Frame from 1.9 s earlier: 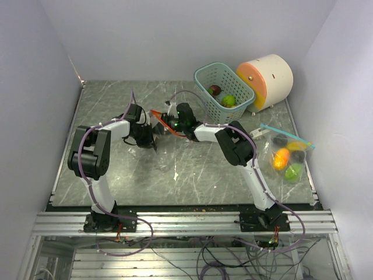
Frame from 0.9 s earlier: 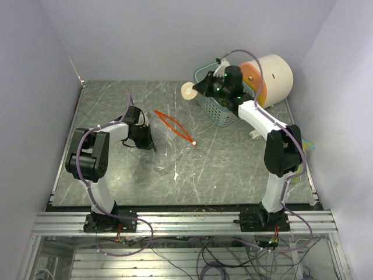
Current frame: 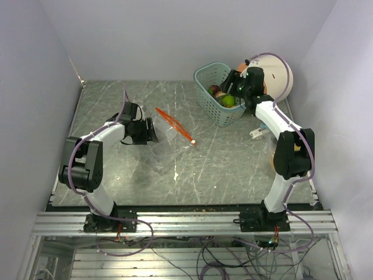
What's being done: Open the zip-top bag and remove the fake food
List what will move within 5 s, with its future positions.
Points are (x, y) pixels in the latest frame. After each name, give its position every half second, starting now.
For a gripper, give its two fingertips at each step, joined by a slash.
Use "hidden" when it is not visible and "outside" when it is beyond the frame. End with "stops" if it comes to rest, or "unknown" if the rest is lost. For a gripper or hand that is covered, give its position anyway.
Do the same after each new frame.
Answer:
clear bag with red zipper: (167, 139) (167, 139) (167, 139) (167, 119) (168, 95) (170, 97) (171, 101) stops
clear bag with blue zipper: (286, 153) (286, 153) (286, 153) (286, 153) (286, 153) (286, 153) (286, 153) (286, 153) (285, 153) (268, 136) (242, 107)
orange fake mango: (281, 159) (281, 159) (281, 159) (281, 159) (281, 159) hidden (281, 159) (281, 159) (280, 159) (263, 144) (233, 120)
green fake vegetable: hidden hidden (294, 172) (294, 172) (294, 172) (294, 172) (294, 172) (294, 172) (293, 172) (271, 155) (242, 130)
yellow fake starfruit: (296, 146) hidden (296, 146) (296, 146) (296, 146) hidden hidden hidden hidden hidden (251, 89)
robot's left gripper: (147, 143)/(158, 141) (144, 141)/(156, 138) (138, 142)/(150, 140) (137, 144)/(149, 142) (137, 144)/(147, 142) (137, 144)/(147, 142) (142, 138)/(151, 136) (143, 137)/(153, 134) (143, 138)/(152, 135) stops
robot's right gripper: (221, 85)/(232, 88) (213, 80)/(224, 81) (167, 109)/(179, 104) (171, 124)/(172, 124) (168, 87)/(168, 87) (187, 83)/(198, 82) (272, 89)/(285, 98) (269, 122)/(283, 131) (267, 137)/(274, 141) (269, 124)/(269, 125) (249, 86)/(250, 86)

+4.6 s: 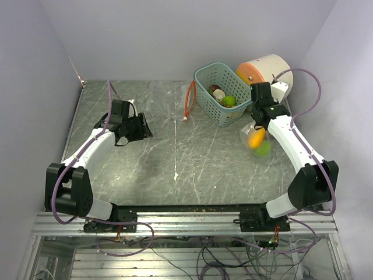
clear bag with blue zipper: (261, 129) (235, 98) (166, 113) (171, 130) (171, 131) (166, 134) (158, 139) (155, 140) (155, 139) (154, 136) (155, 133)
orange fake mango: (256, 138) (224, 113) (158, 125) (172, 141) (173, 141) (166, 143) (154, 146) (148, 148) (149, 146) (149, 145) (151, 145)
green fake vegetable: (263, 148) (234, 123) (167, 134) (184, 146) (185, 146) (178, 150) (166, 156) (160, 157) (161, 155) (161, 153) (166, 150)
yellow fake starfruit: hidden (251, 89) hidden hidden (178, 123) (176, 124) (172, 127) (168, 130) (167, 128) (165, 126) (161, 126)
dark round fake fruit: hidden hidden (160, 97) (167, 121) (167, 122) (163, 124) (157, 127) (154, 129) (154, 126) (152, 123) (148, 122)
dark round fake fruit: hidden hidden hidden hidden (184, 132) (184, 132) hidden (168, 141) (168, 139) (168, 137) (170, 136)
robot's left gripper: (143, 138)/(152, 135) (143, 140)/(152, 138) (134, 141)/(143, 137) (133, 142)/(142, 138) (134, 143)/(143, 139) (130, 135)/(139, 131) (129, 136)/(138, 133) (129, 130)/(135, 128) (130, 128)/(132, 127) (130, 126)/(136, 124) (142, 102)/(149, 104)
robot's right gripper: (266, 113)/(267, 113) (230, 80)/(231, 80) (174, 96)/(175, 96) (173, 120)/(192, 115) (185, 111)/(194, 111) (183, 144)/(189, 143) (158, 154)/(164, 152) (179, 114)/(193, 113) (175, 127)/(178, 127) (176, 116)/(177, 116) (170, 108)/(170, 107)

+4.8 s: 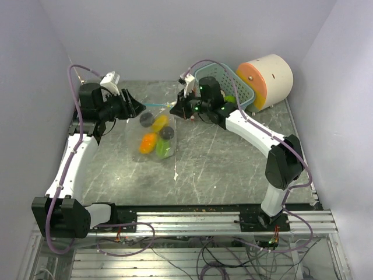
clear bag with blue zipper: (153, 132) (160, 135) (165, 138) (166, 145) (167, 150) (167, 149) (168, 149) (172, 143) (182, 133) (172, 134) (156, 140)
orange fake mango: (148, 143) (159, 149) (165, 154) (168, 162) (170, 165) (170, 165) (171, 165) (175, 161) (181, 156) (170, 159) (157, 164)
green fake vegetable: (163, 148) (175, 154) (183, 157) (187, 161) (188, 157) (188, 155) (189, 154) (191, 147) (196, 138) (172, 144) (148, 152)
yellow fake starfruit: (160, 123) (165, 132) (168, 140) (170, 149) (171, 152) (172, 152) (173, 153) (176, 148) (188, 144) hidden hidden
dark round fake fruit: (147, 120) (152, 127) (154, 133) (154, 144) (154, 151) (155, 153) (155, 155) (159, 152) (172, 145) (171, 146) (163, 151)
dark round fake fruit: (167, 133) (177, 142) (184, 148) (189, 153) (192, 152) (192, 151) (194, 150) (197, 143) (203, 134) (176, 137) (147, 143)
robot's left gripper: (137, 107)/(145, 107) (154, 97)/(160, 103) (167, 106)/(170, 114) (175, 118)/(175, 125) (176, 121)/(176, 129) (180, 119)/(179, 127) (180, 124)/(180, 124) (177, 124)/(177, 124) (164, 127)/(164, 127) (160, 126)/(160, 126) (161, 126)/(161, 126)
robot's right gripper: (170, 111)/(171, 111) (172, 107)/(172, 107) (174, 117)/(174, 117) (178, 124)/(178, 124) (180, 128)/(180, 127) (180, 128)/(180, 127) (180, 127)/(180, 126) (186, 118)/(186, 117) (210, 96)/(210, 96) (229, 80)/(229, 80) (187, 96)/(192, 92)

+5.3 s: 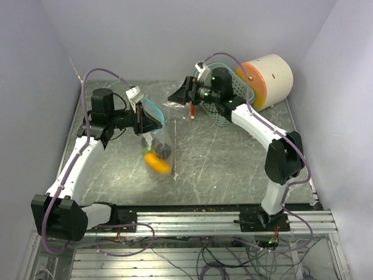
clear bag with blue zipper: (157, 140) (158, 140) (157, 137) (159, 125) (161, 126) stops
orange fake mango: (157, 163) (159, 164) (156, 161) (153, 146) stops
yellow fake starfruit: hidden (156, 149) (155, 147) (163, 133) (165, 135) stops
dark round fake fruit: (163, 151) (165, 154) (163, 153) (159, 142) stops
robot's left gripper: (161, 125)/(161, 125) (161, 127)/(161, 127) (160, 127)/(160, 127) (155, 129)/(155, 129) (156, 131)/(156, 131) (157, 133)/(157, 133) (157, 132)/(157, 132) (158, 131)/(158, 131) (158, 131)/(158, 131) (158, 131)/(158, 131) (155, 124)/(162, 129)
robot's right gripper: (168, 99)/(178, 99) (150, 111)/(161, 109) (161, 112)/(161, 112) (165, 103)/(165, 103) (174, 93)/(180, 94) (176, 89)/(182, 89) (184, 91)/(187, 92) (179, 106)/(183, 106) (178, 108)/(184, 109) (180, 111)/(182, 112) (180, 112)/(180, 112)

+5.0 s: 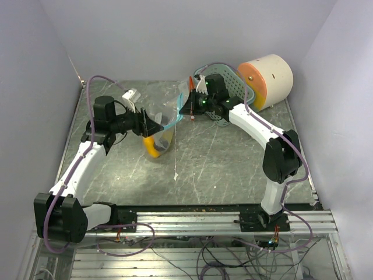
robot's left gripper: (154, 123)/(162, 127) (167, 117)/(177, 120) (165, 120)/(174, 123) (162, 119)/(171, 121) (155, 112)/(164, 112) (156, 105)/(165, 104) (156, 108)/(165, 107) (158, 105)/(166, 103) (159, 103)/(167, 101) (160, 104)/(168, 102) (166, 106)/(175, 105)
robot's right gripper: (180, 112)/(180, 112) (171, 110)/(171, 109) (170, 108)/(171, 108) (171, 107)/(172, 107) (170, 112)/(170, 112) (168, 113)/(168, 113) (168, 113)/(168, 112) (169, 115)/(169, 115) stops

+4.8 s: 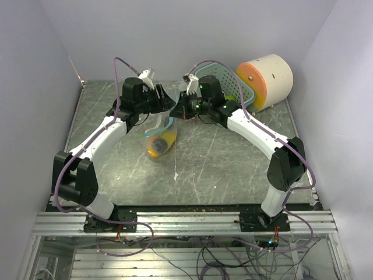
clear bag with blue zipper: (160, 128) (161, 128) (165, 129) (165, 127) (166, 124) (166, 123) (165, 126) (163, 131) stops
yellow fake starfruit: (168, 136) (168, 136) (172, 136) (170, 135) (166, 131) (165, 129) (165, 131) (161, 136) (161, 136) (161, 136) (164, 136)
dark round fake fruit: (160, 145) (160, 144) (165, 143) (166, 143) (166, 141) (167, 141) (167, 142) (166, 146) stops
dark round fake fruit: (165, 121) (164, 120) (170, 121) (167, 122) (164, 123) (162, 123) (161, 123) (154, 121) stops
robot's left gripper: (167, 104)/(176, 103) (163, 110)/(172, 109) (161, 115)/(166, 114) (157, 112)/(157, 112) (153, 103)/(153, 103) (156, 103)/(156, 103) (158, 104)/(158, 104) (135, 106)/(148, 104) (134, 134)/(145, 130) (141, 136)/(151, 132) (148, 132)/(148, 132)
robot's right gripper: (170, 115)/(170, 115) (176, 110)/(177, 110) (180, 107)/(181, 107) (186, 106)/(186, 106) (191, 98)/(198, 98) (169, 96)/(169, 96) (176, 122)/(177, 122) (176, 130)/(177, 130) (173, 134)/(174, 134) stops

